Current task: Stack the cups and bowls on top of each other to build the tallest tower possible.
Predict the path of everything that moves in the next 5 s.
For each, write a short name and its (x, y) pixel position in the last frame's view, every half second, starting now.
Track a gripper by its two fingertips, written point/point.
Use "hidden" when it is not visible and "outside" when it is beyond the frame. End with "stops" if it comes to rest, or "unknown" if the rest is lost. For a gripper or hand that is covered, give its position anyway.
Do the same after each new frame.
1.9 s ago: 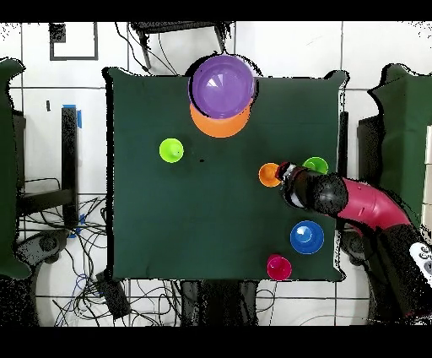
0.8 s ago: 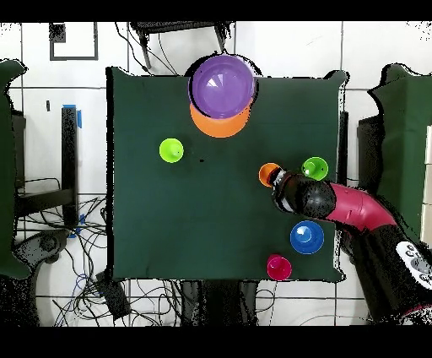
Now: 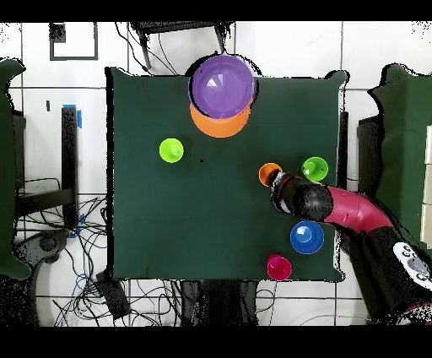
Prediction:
small orange cup: (271, 175) (271, 175) (272, 176) (271, 176) (275, 172) (276, 169) (265, 156) (251, 130) (240, 97) (228, 77) (219, 68)
gripper: (274, 175)/(284, 181) (279, 178)/(284, 181) (282, 180)/(282, 180) (282, 180)/(282, 180) (286, 178)/(286, 178) (289, 175)/(289, 175) (279, 161)/(279, 161) (266, 132)/(266, 132) (260, 102)/(260, 102) (248, 82)/(248, 82) (233, 72)/(233, 72)

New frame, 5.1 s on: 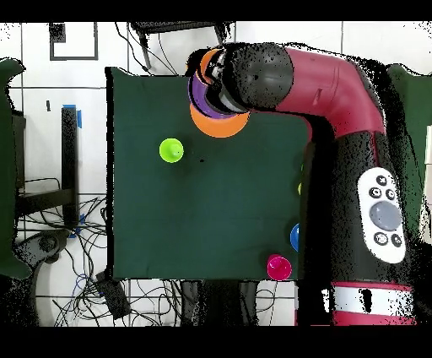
small orange cup: (218, 67) (217, 75) (228, 78) (232, 80) (229, 92) (228, 100) (228, 97) (227, 97) (225, 97) (216, 90) (214, 79)
gripper: (231, 73)/(231, 73) (233, 81)/(233, 81) (242, 83)/(242, 83) (246, 85)/(246, 85) (241, 100)/(241, 100) (241, 108)/(241, 108) (241, 103)/(241, 103) (241, 103)/(241, 103) (239, 103)/(239, 103) (229, 97)/(229, 97) (228, 86)/(228, 86)

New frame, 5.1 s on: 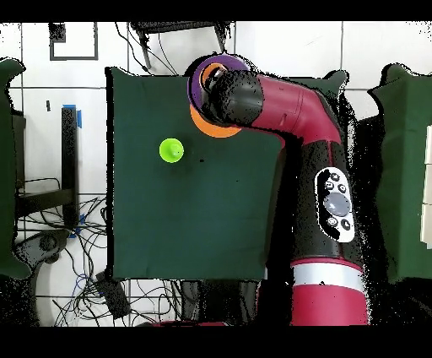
small orange cup: (214, 77) (220, 77) (222, 80) (224, 88) (224, 90) (223, 91) (222, 87) (222, 84) (220, 84) stops
gripper: (230, 84)/(230, 84) (234, 85)/(234, 85) (235, 90)/(235, 90) (238, 98)/(238, 98) (238, 100)/(238, 100) (237, 98)/(237, 98) (237, 95)/(237, 95) (237, 91)/(237, 91) (235, 91)/(235, 91) stops

